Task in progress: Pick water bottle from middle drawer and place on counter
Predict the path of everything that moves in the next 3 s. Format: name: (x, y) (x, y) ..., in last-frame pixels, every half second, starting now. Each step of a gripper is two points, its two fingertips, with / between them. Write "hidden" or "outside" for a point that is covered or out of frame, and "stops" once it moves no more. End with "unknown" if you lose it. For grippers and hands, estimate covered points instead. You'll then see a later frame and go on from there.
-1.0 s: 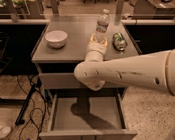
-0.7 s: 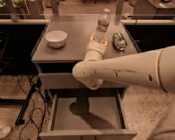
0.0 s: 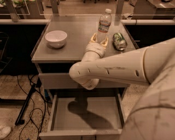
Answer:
clear plastic water bottle: (104, 27) (103, 29) (103, 31) (102, 33) (102, 34) (102, 34) (102, 35)
robot gripper: (95, 33)/(107, 38) (95, 35)/(107, 39) (95, 36)/(107, 40) (95, 38)/(107, 42) (95, 39)/(106, 43) stops

